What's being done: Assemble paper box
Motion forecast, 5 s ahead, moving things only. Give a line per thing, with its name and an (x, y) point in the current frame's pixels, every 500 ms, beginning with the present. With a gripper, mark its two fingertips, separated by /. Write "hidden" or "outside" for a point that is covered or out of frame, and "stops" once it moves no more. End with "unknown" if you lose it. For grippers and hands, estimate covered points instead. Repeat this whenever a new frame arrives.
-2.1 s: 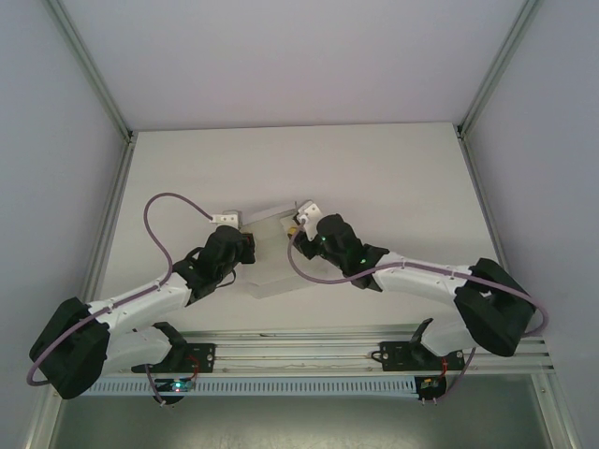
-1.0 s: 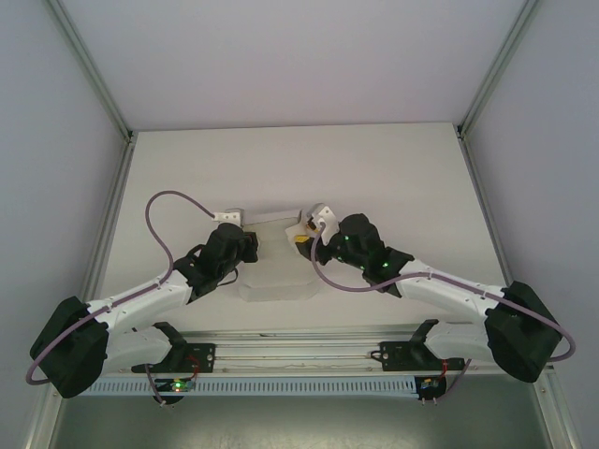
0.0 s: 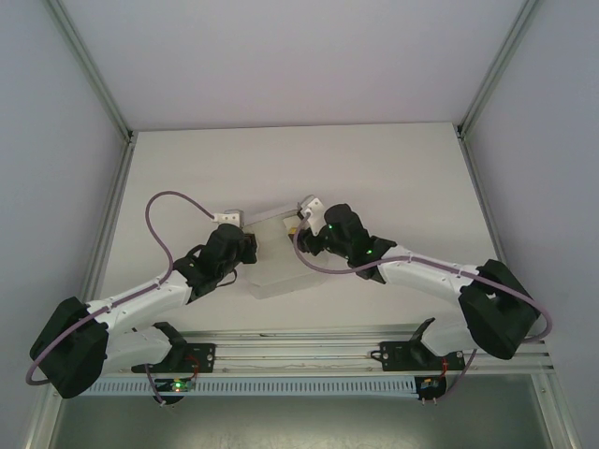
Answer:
white paper box: (279, 248) (280, 252) (280, 250) (279, 249) (279, 251) (280, 251) (280, 252) (279, 247) (285, 241) (295, 235) (304, 229)
robot's left gripper: (252, 236)/(253, 236) (256, 234)/(257, 234) (256, 229)/(257, 229) (253, 232)/(254, 232) (254, 233)/(255, 233) (254, 233)/(255, 233) (255, 233)/(256, 233) (253, 232)/(254, 232) (253, 233)/(254, 233) (263, 225)/(264, 224) (269, 224)/(271, 223)
robot's right gripper: (291, 229)/(304, 217) (299, 224)/(305, 218) (303, 218)/(309, 215) (291, 234)/(309, 218) (294, 240)/(311, 220) (304, 235)/(319, 218) (308, 236)/(315, 225) (298, 229)/(306, 220) (305, 215)/(306, 214) (318, 197)/(319, 196) (325, 196)/(325, 196)

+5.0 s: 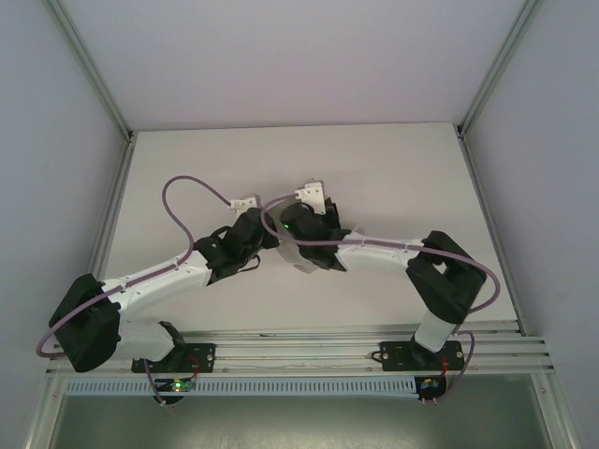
white paper box: (304, 229) (296, 238) (297, 251) (295, 270) (288, 268) (284, 257) (290, 248) (299, 250) stops
robot's left gripper: (269, 224)/(270, 224) (264, 231)/(266, 230) (266, 232)/(267, 232) (290, 229)/(291, 229) (294, 235)/(295, 236) (294, 244)/(294, 245) (306, 232)/(306, 233) (317, 222)/(316, 238) (304, 204)/(309, 239) (298, 194)/(310, 229) (220, 167)/(261, 178)
robot's right gripper: (325, 197)/(325, 197) (314, 205)/(327, 200) (307, 212)/(336, 195) (340, 214)/(373, 205) (355, 224)/(389, 217) (361, 221)/(395, 217) (363, 223)/(397, 219) (366, 224)/(400, 220) (359, 217)/(390, 207) (327, 243)/(346, 220) (312, 240)/(330, 220)

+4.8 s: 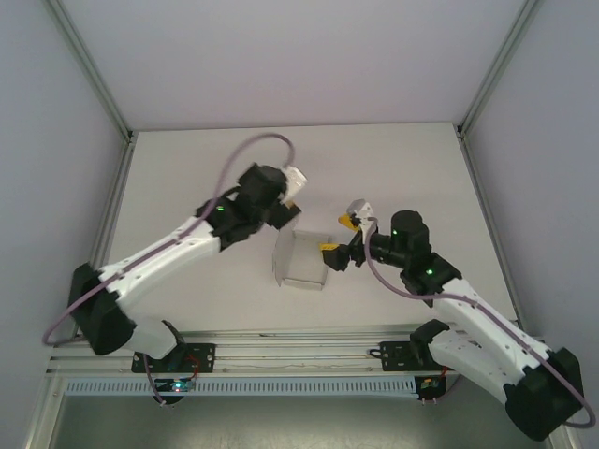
white paper box: (300, 253) (300, 251) (295, 241) (291, 234) (291, 233) (291, 233) (291, 232) stops
robot's left gripper: (263, 173)/(291, 200) (201, 208)/(240, 207) (190, 226)/(227, 220) (194, 227)/(231, 221) (227, 222)/(259, 227) (255, 216)/(268, 223) (256, 217)/(264, 222) (259, 220)/(261, 221) (268, 220)/(268, 220) (273, 217)/(273, 217) (270, 223)/(270, 223)
robot's right gripper: (319, 244)/(339, 219) (306, 234)/(320, 223) (314, 237)/(318, 235) (316, 244)/(321, 242) (312, 225)/(344, 215) (308, 207)/(320, 195) (315, 213)/(318, 210) (320, 211)/(321, 209) (319, 209)/(319, 209) (318, 206)/(319, 207) (313, 207)/(314, 207)

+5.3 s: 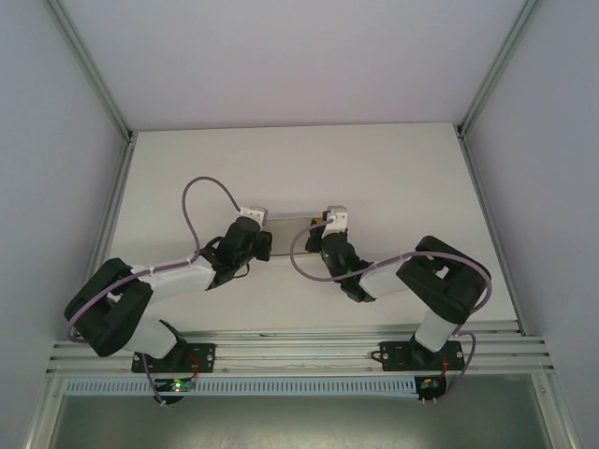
white paper box: (288, 235) (288, 240) (284, 245) (284, 246) (285, 244) (285, 239) (286, 239) (287, 239) (292, 236) stops
robot's left gripper: (269, 233)/(269, 233) (266, 238)/(274, 240) (238, 242)/(270, 247) (222, 226)/(254, 219) (247, 240)/(270, 226) (256, 241)/(271, 231) (257, 242)/(271, 234) (263, 239)/(272, 235) (269, 238)/(271, 237) stops
robot's right gripper: (315, 218)/(315, 218) (315, 223)/(316, 223) (312, 227)/(313, 227) (311, 228)/(312, 228) (311, 229)/(312, 228) (301, 245)/(313, 241) (292, 274)/(318, 254) (313, 251)/(343, 240) (319, 232)/(347, 233) (307, 232)/(332, 234) (305, 230)/(317, 234)

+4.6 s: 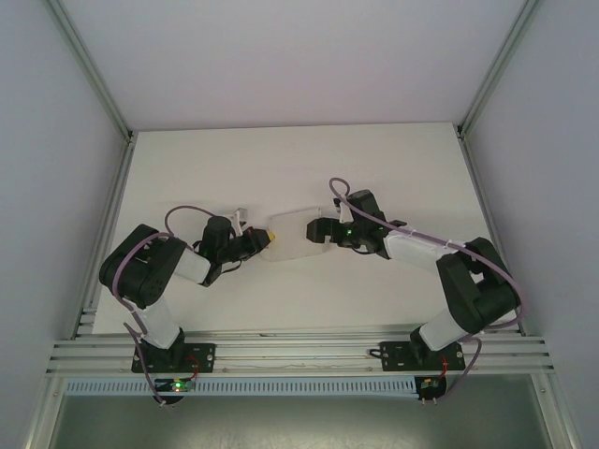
white paper box: (297, 234) (293, 234) (304, 224) (311, 229) (308, 231) (308, 231) (307, 235) (305, 239) (300, 248) (296, 257) (294, 261)
robot's left gripper: (272, 236)/(273, 236) (271, 238)/(273, 236) (253, 225)/(278, 225) (283, 232)/(303, 264) (293, 232)/(307, 264) (296, 229)/(304, 247) (298, 234)/(303, 246) (294, 242)/(297, 256) (284, 260)/(286, 273) (287, 257)/(289, 272) (289, 255)/(291, 269)
robot's right gripper: (308, 231)/(331, 234) (305, 228)/(315, 232) (317, 218)/(324, 223) (323, 221)/(329, 231) (322, 222)/(326, 232) (324, 223)/(327, 233) (323, 219)/(331, 245) (360, 213)/(375, 218) (334, 243)/(352, 235) (321, 247)/(332, 238) (320, 250)/(327, 245)

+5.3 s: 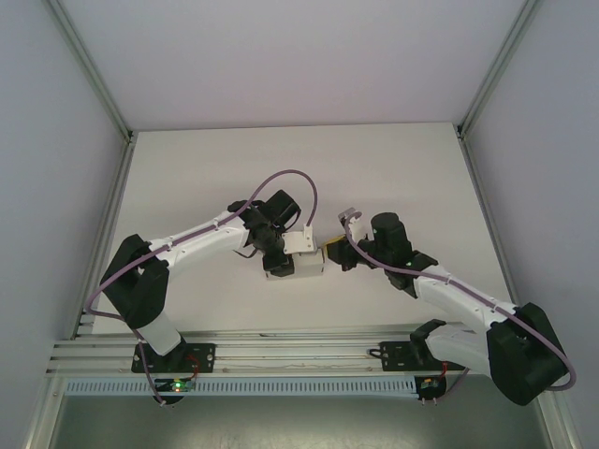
robot's left gripper: (290, 255)/(292, 269) (291, 254)/(293, 267) (290, 253)/(292, 266) (289, 250)/(292, 267) (290, 240)/(298, 271) (252, 227)/(277, 250) (241, 245)/(261, 256) (256, 247)/(261, 251) (258, 248)/(258, 248) stops
robot's right gripper: (323, 245)/(325, 243) (323, 241)/(323, 241) (321, 240)/(321, 240) (320, 246)/(320, 246) (319, 240)/(319, 240) (318, 239)/(318, 239) (318, 241)/(318, 241) (317, 243)/(317, 243) (315, 245)/(315, 245) stops

